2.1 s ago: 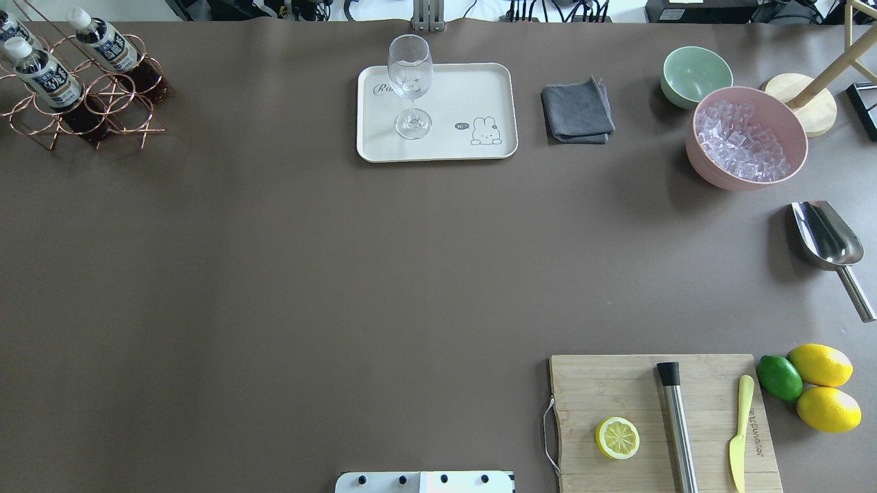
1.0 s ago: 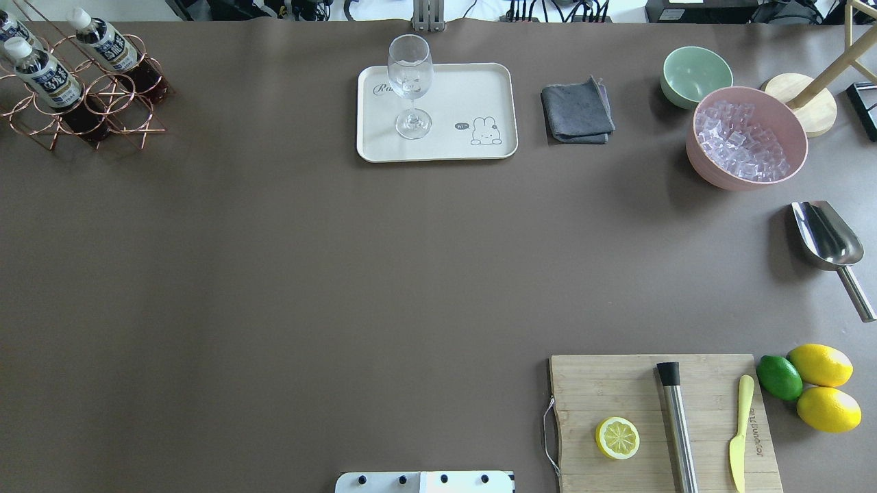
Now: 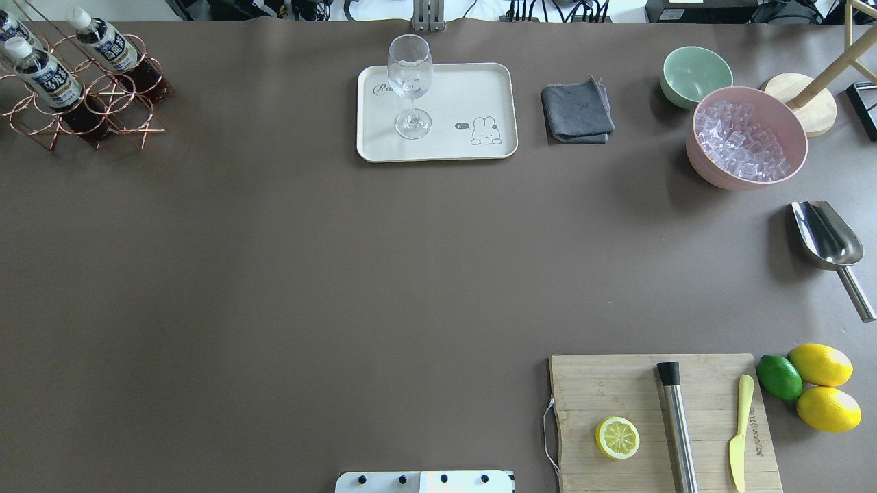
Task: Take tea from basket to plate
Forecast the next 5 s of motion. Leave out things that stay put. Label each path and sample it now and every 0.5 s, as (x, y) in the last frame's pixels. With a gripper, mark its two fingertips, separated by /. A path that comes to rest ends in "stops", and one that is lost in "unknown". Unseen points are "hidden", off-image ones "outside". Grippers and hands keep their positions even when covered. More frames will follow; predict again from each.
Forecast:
tea bottle with white cap: (121, 58) (121, 58) (121, 58) (121, 58) (121, 58) (121, 58) (121, 58) (121, 57) (122, 51) (120, 37) (121, 44)
tea bottle with white cap: (60, 92) (60, 92) (60, 92) (60, 92) (60, 92) (60, 92) (60, 92) (60, 92) (58, 85) (48, 71) (40, 74)
tea bottle with white cap: (27, 52) (27, 52) (27, 52) (27, 52) (27, 52) (27, 52) (27, 52) (27, 52) (26, 45) (21, 29) (24, 27)
robot's right gripper: outside outside outside (817, 157)/(862, 145) (724, 155)/(757, 127) (653, 169)/(673, 128) (607, 164)/(620, 112) (589, 165)/(601, 109) (578, 182)/(589, 131) (553, 215)/(560, 164) (553, 224)/(556, 172)

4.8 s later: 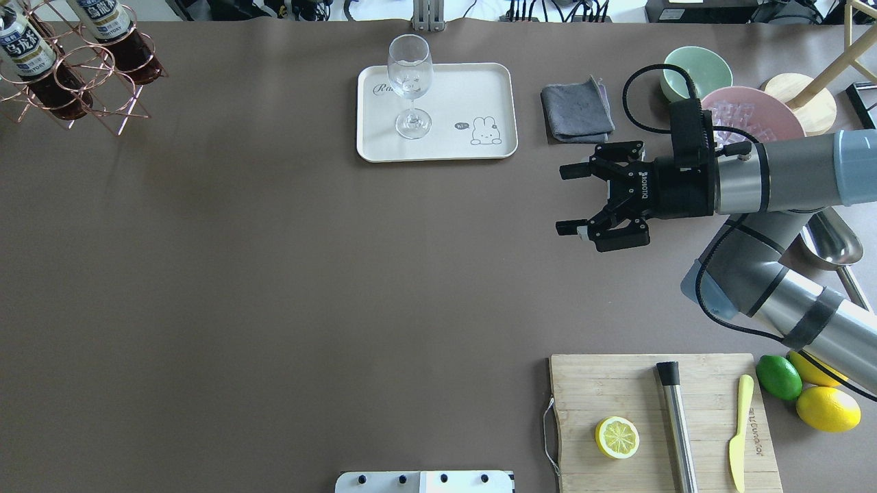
copper wire bottle basket: (66, 63) (76, 92) (177, 173) (236, 213) (333, 239) (407, 247) (412, 237) (433, 234) (446, 239) (445, 247) (444, 255)
tea bottle with white cap: (118, 30) (125, 65) (246, 142) (304, 175) (392, 204) (459, 211) (464, 203) (483, 198) (494, 202) (494, 211) (493, 219)
tea bottle with white cap: (41, 63) (39, 92) (162, 183) (233, 228) (332, 259) (403, 270) (410, 260) (429, 255) (441, 261) (441, 271) (441, 279)
tea bottle with white cap: (16, 22) (36, 36) (138, 114) (179, 167) (270, 205) (342, 220) (347, 209) (367, 207) (380, 214) (378, 225) (377, 234)
robot's left gripper: outside outside (91, 85)/(97, 67) (250, 150)/(252, 132) (344, 184)/(344, 166) (385, 190)/(385, 172) (417, 178)/(416, 160) (426, 177)/(425, 159) (433, 186)/(432, 169) (441, 197)/(440, 179) (445, 203)/(444, 186)
robot's right gripper: (553, 225)/(557, 174) (557, 219)/(559, 165) (560, 217)/(560, 161) (567, 223)/(564, 160) (570, 226)/(567, 163) (575, 228)/(572, 166) (578, 229)/(575, 166) (577, 227)/(575, 165) (553, 221)/(553, 163) (513, 195)/(520, 141) (492, 181)/(503, 132)

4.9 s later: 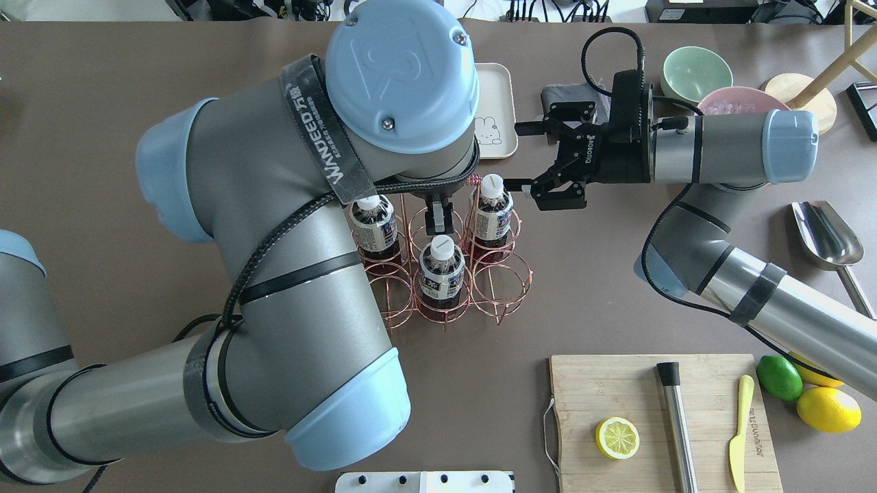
copper wire bottle basket: (444, 255) (444, 256) (444, 256) (444, 256) (447, 257) (452, 256) (452, 255) (455, 253) (458, 252) (444, 252) (414, 243)
tea bottle with white cap: (493, 219) (492, 219) (492, 219) (494, 219) (498, 220) (502, 218) (504, 211) (515, 184) (532, 152) (548, 92) (521, 57)
tea bottle with white cap: (441, 279) (442, 280) (443, 281) (443, 281) (445, 281) (451, 280) (451, 279) (454, 277) (456, 275) (441, 275) (410, 266)
tea bottle with white cap: (377, 234) (377, 233) (377, 233) (377, 233) (380, 234) (385, 234) (385, 234) (389, 231) (392, 228) (376, 227) (346, 216)
robot's left gripper: (445, 203)/(444, 185) (446, 204)/(445, 186) (447, 204)/(446, 186) (447, 204)/(446, 187) (449, 204)/(448, 186) (449, 204)/(448, 186) (448, 205)/(447, 187) (448, 206)/(447, 188) (448, 208)/(446, 190) (428, 202)/(426, 184) (378, 189)/(378, 170)
robot's right gripper: (494, 179)/(505, 129) (479, 195)/(490, 149) (472, 207)/(483, 163) (479, 208)/(488, 170) (483, 200)/(488, 179) (489, 197)/(493, 179) (494, 178)/(498, 160) (499, 143)/(504, 123) (535, 97)/(541, 78) (545, 30)/(554, 12) (502, 14)/outside

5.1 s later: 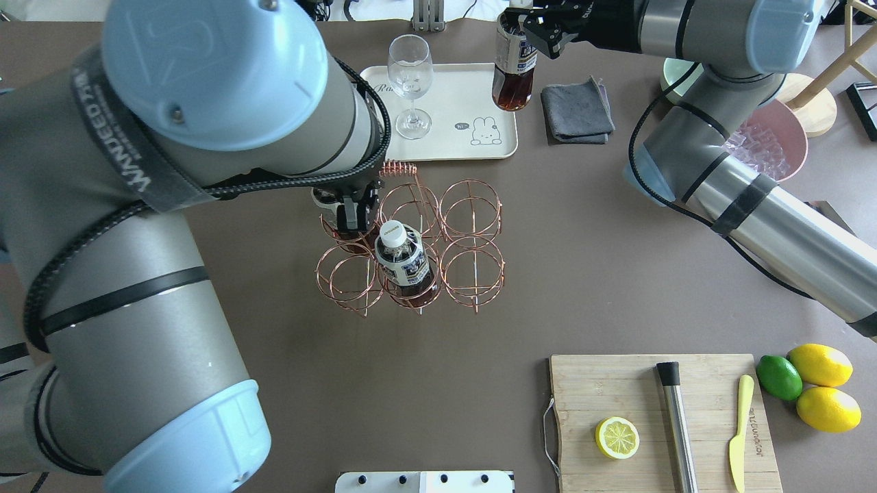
copper wire bottle basket: (410, 241) (363, 244) (258, 200) (161, 155) (104, 119) (47, 83) (30, 59) (34, 47) (44, 51) (57, 61) (59, 62)
tea bottle with white cap: (515, 55) (490, 62) (488, 74) (487, 83) stops
tea bottle with white cap: (406, 264) (358, 263) (248, 216) (146, 170) (83, 138) (21, 105) (6, 81) (17, 64) (29, 63) (34, 68) (37, 71)
tea bottle with white cap: (341, 214) (304, 211) (200, 161) (106, 112) (59, 86) (13, 60) hidden (4, 19) (6, 26) (8, 35) (10, 37)
robot's left gripper: (367, 187)/(367, 167) (284, 150)/(285, 130) (164, 111)/(166, 93) (35, 40)/(38, 23) outside outside outside outside outside outside outside
robot's right gripper: (496, 16)/(508, 1) (474, 36)/(486, 23) (484, 48)/(496, 35) (478, 55)/(491, 42) (477, 58)/(490, 45) (474, 59)/(490, 44) (470, 67)/(504, 35) (494, 39)/(525, 3) (521, 59)/(549, 25) (597, 100)/(625, 77) (694, 160)/(735, 150)

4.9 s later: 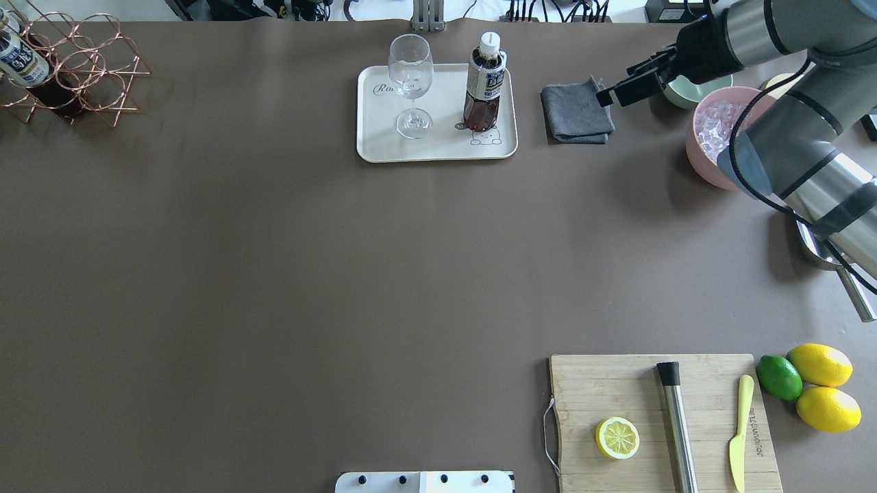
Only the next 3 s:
robot's right gripper: (679, 154)/(718, 142) (803, 206)/(855, 205) outside outside outside stops

